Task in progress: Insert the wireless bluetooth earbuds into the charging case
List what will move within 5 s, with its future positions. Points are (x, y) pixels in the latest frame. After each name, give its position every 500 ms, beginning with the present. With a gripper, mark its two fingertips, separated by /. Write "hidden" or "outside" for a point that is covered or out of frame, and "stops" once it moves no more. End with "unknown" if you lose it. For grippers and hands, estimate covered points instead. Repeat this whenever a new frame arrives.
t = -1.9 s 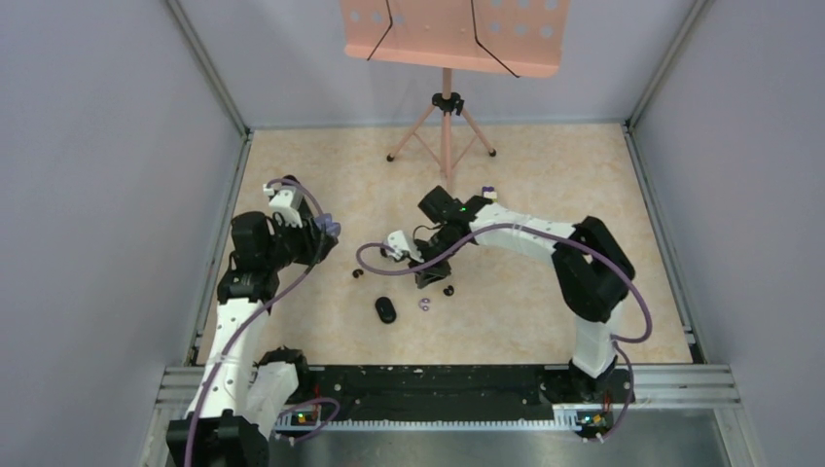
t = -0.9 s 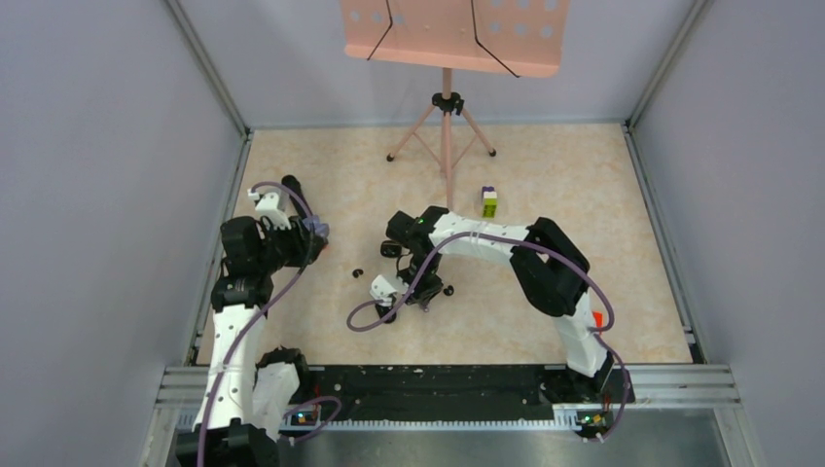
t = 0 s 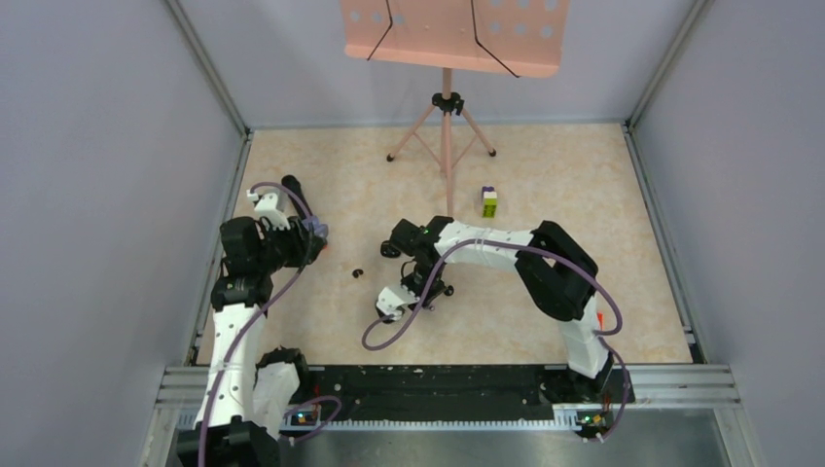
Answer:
purple charging case: (317, 230) (323, 228) (327, 228) (326, 229) (324, 231) (323, 231) (322, 231) (322, 231) (326, 230) (334, 228) (334, 228)
purple earbud: (428, 304) (432, 301) (438, 295) (438, 295) hidden (438, 293) hidden hidden hidden (440, 288) hidden
robot's left gripper: (315, 241)/(324, 240) (324, 240)/(332, 240) (326, 239)/(334, 239) (324, 240)/(332, 240) (321, 242)/(329, 242) (321, 242)/(329, 242) (320, 242)/(328, 242) (320, 242)/(328, 242) (320, 242)/(328, 242) (335, 239)/(342, 239) (334, 239)/(341, 239)
robot's right gripper: (425, 307)/(422, 304) (432, 297)/(431, 295) (431, 287)/(430, 281) (430, 293)/(426, 289) (435, 302)/(430, 299) (428, 292)/(423, 289) (433, 293)/(428, 290) (437, 296)/(433, 295) (432, 293)/(432, 293) (424, 259)/(424, 258) (441, 287)/(436, 281)

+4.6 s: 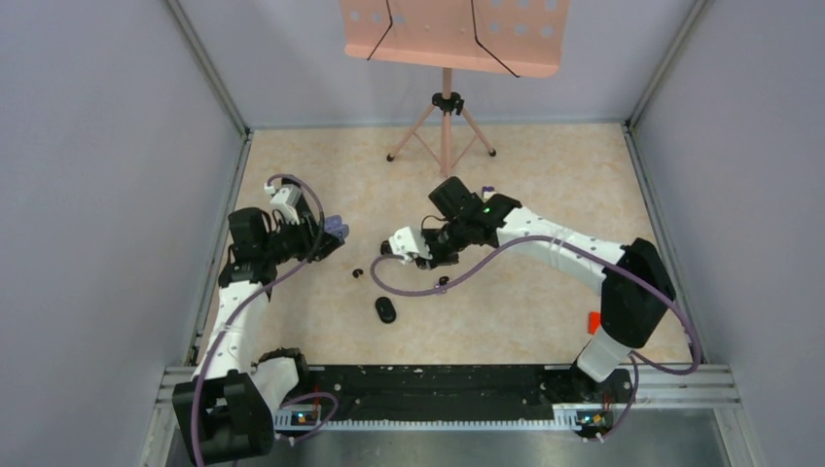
purple charging case: (335, 228) (334, 228) (333, 227) (333, 228) (332, 228) (331, 228) (330, 227) (330, 227) (335, 222) (354, 208) (374, 190)
purple earbud: (440, 288) hidden hidden hidden (434, 285) hidden hidden hidden hidden (416, 195) (401, 168)
robot's left gripper: (336, 239)/(342, 240) (333, 238)/(340, 239) (332, 238)/(339, 238) (333, 239)/(339, 239) (333, 239)/(339, 239) (330, 238)/(337, 238) (329, 239)/(336, 239) (329, 239)/(336, 239) (332, 234)/(338, 234) (360, 220)/(366, 224) (377, 196)/(384, 202)
robot's right gripper: (422, 268)/(421, 263) (444, 288)/(437, 280) (447, 294)/(436, 281) (426, 291)/(423, 283) (420, 274)/(419, 266) (433, 288)/(427, 284) (434, 288)/(427, 286) (433, 285)/(427, 283) (419, 282)/(418, 281) (415, 178)/(416, 177) (398, 167)/(399, 166)

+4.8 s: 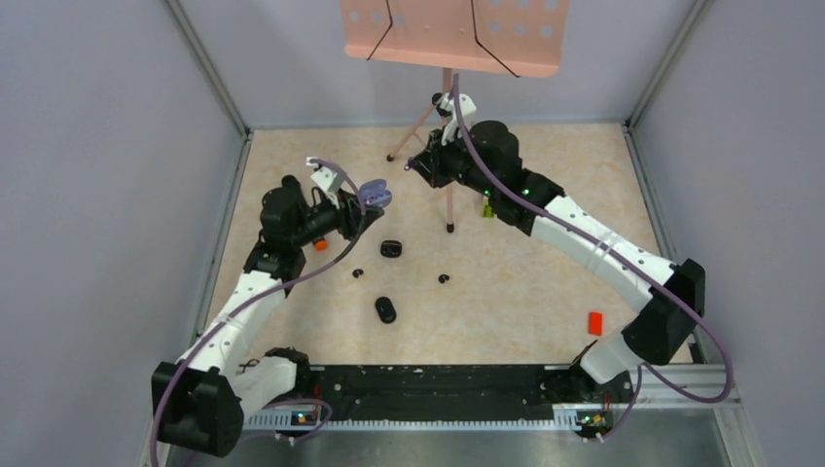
purple charging case: (374, 195) (374, 179) (374, 178) (374, 178) (374, 178) (375, 179) (374, 178) (373, 176) (375, 178) (380, 185) (382, 187)
purple earbud: (407, 166) (388, 172) hidden hidden hidden hidden hidden hidden (396, 193) (394, 186) (392, 181)
robot's left gripper: (376, 203)/(382, 209) (377, 189)/(384, 194) (379, 188)/(386, 194) (378, 187)/(385, 192) (378, 187)/(385, 192) (379, 189)/(386, 194) (380, 191)/(387, 196) (379, 182)/(386, 188) (381, 197)/(387, 203) (387, 204)/(392, 211) (385, 195)/(391, 201)
robot's right gripper: (411, 160)/(412, 159) (390, 167)/(392, 166) (386, 167)/(388, 166) (386, 168)/(387, 167) (386, 169)/(387, 168) (386, 173)/(390, 171) (391, 177)/(395, 173) (396, 190)/(398, 188) (400, 182)/(403, 180) (395, 175)/(397, 173) (395, 175)/(397, 173)

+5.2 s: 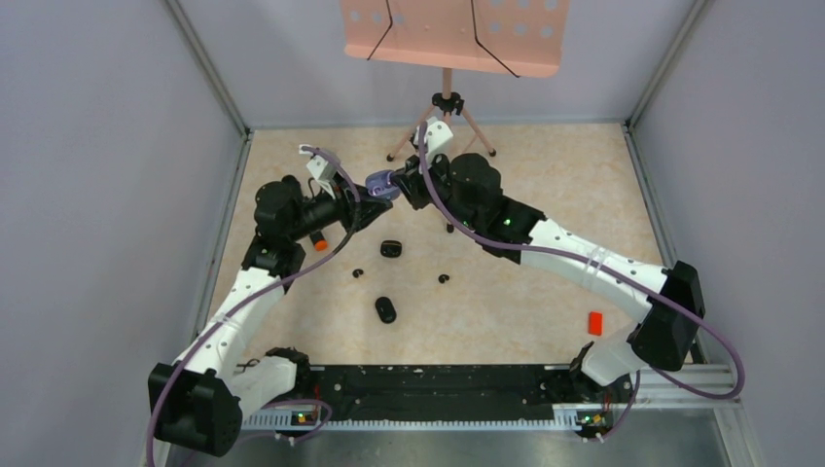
purple charging case: (382, 186) (379, 184) (375, 179) (385, 195) (395, 210) (402, 224) (407, 264) (416, 259) (417, 260) (414, 262) hidden
robot's left gripper: (386, 195)/(391, 201) (382, 192)/(388, 198) (377, 186)/(383, 191) (386, 202)/(390, 209) (399, 227)/(401, 237) (401, 225)/(404, 232) (405, 277)/(410, 279) (412, 265)/(418, 266) (397, 251)/(411, 257) (354, 257)/(369, 260) (320, 271)/(334, 261)
robot's right gripper: (393, 174)/(395, 172) (391, 176)/(393, 174) (398, 190)/(403, 185) (413, 211)/(428, 186) (404, 237)/(405, 204) (443, 218)/(457, 182) (488, 255)/(509, 229) (486, 251)/(508, 225) (483, 250)/(503, 222) (438, 264)/(448, 241) (388, 305)/(402, 285)

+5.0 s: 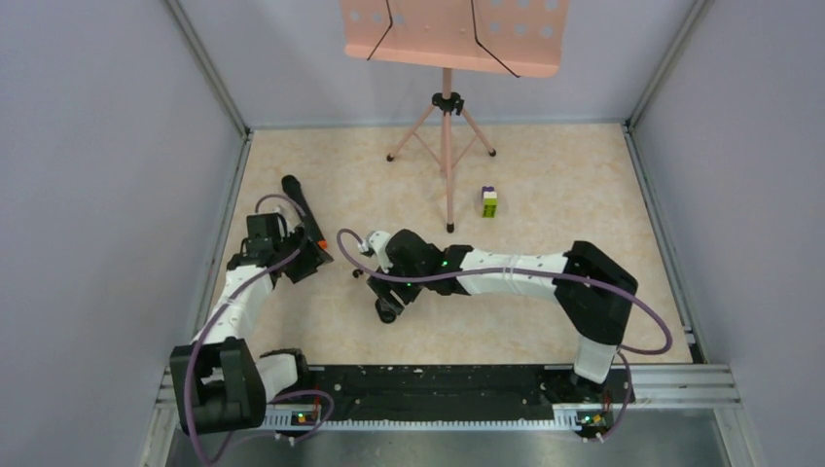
black oval charging case: (385, 310) hidden hidden hidden (421, 204) (426, 203) (431, 204) (433, 218) (433, 235) (431, 230) (431, 226)
robot's left gripper: (317, 269)/(331, 259) (303, 265)/(317, 253) (307, 267)/(320, 254) (321, 258)/(332, 247) (373, 190)/(385, 197) (415, 194)/(422, 208) (426, 201)/(428, 206) (425, 223)/(426, 232) (426, 229)/(425, 239) (429, 222)/(429, 236) (430, 219)/(430, 231)
robot's right gripper: (384, 305)/(398, 285) (371, 315)/(387, 296) (382, 313)/(394, 299) (400, 305)/(408, 292) (424, 213)/(432, 197) (425, 206)/(431, 191) (424, 208)/(432, 188) (454, 226)/(462, 184) (439, 250)/(439, 227) (436, 233)/(437, 225) (437, 226)/(437, 218)

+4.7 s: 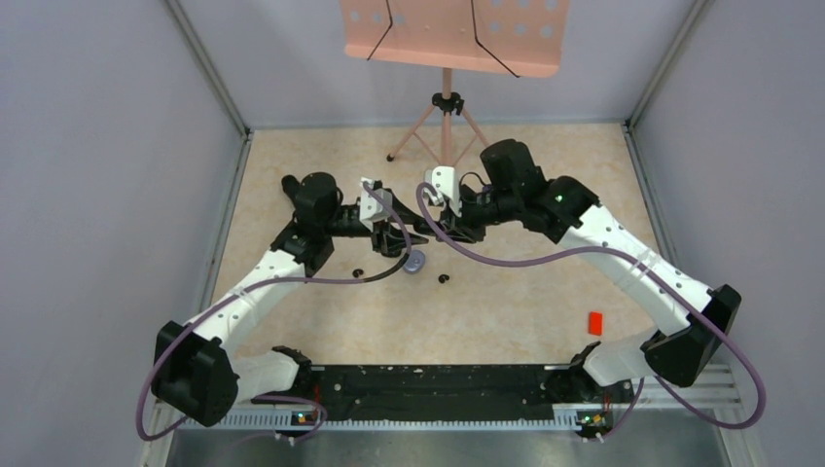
black oval charging case: (431, 228) (431, 225) (431, 221) (431, 219) (434, 215) (436, 211) (435, 212) (416, 210) (392, 207) (368, 203) (359, 202)
robot's left gripper: (429, 223)/(429, 239) (430, 220)/(431, 230) (430, 217)/(431, 228) (431, 217)/(433, 227) (433, 217)/(434, 226) (433, 209)/(435, 218) (435, 218)/(436, 227) (413, 212)/(416, 218) (379, 214)/(382, 218) (368, 213)/(372, 216) (360, 213)/(365, 215)
robot's right gripper: (438, 233)/(438, 225) (437, 227)/(438, 219) (437, 225)/(437, 217) (437, 224)/(438, 216) (434, 227)/(437, 209) (435, 212)/(441, 200) (433, 202)/(440, 190) (459, 195)/(466, 181) (461, 259)/(464, 253) (446, 273)/(447, 269) (441, 269)/(441, 263)

